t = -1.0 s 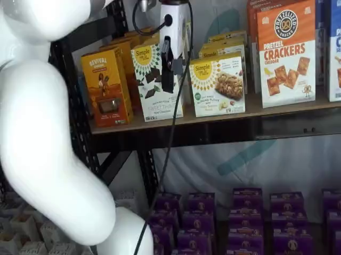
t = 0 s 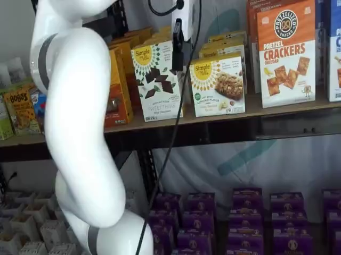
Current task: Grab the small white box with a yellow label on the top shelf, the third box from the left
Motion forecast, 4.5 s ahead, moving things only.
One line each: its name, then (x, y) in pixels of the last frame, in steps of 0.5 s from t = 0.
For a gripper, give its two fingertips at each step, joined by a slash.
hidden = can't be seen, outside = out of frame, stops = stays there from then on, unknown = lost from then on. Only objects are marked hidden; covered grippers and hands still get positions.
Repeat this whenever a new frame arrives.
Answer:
small white and yellow almond flour bar box: (217, 85) (217, 85) (217, 85) (217, 85) (217, 85) (217, 85) (217, 85) (217, 85) (216, 85) (209, 87)
gripper: (177, 69)/(184, 59) (182, 67)/(189, 54) (190, 72)/(196, 59) (196, 75)/(201, 65) (199, 82)/(204, 71) (198, 82)/(202, 74) (198, 82)/(201, 75) (198, 81)/(200, 76) (198, 80)/(200, 77) (190, 81)/(192, 77)

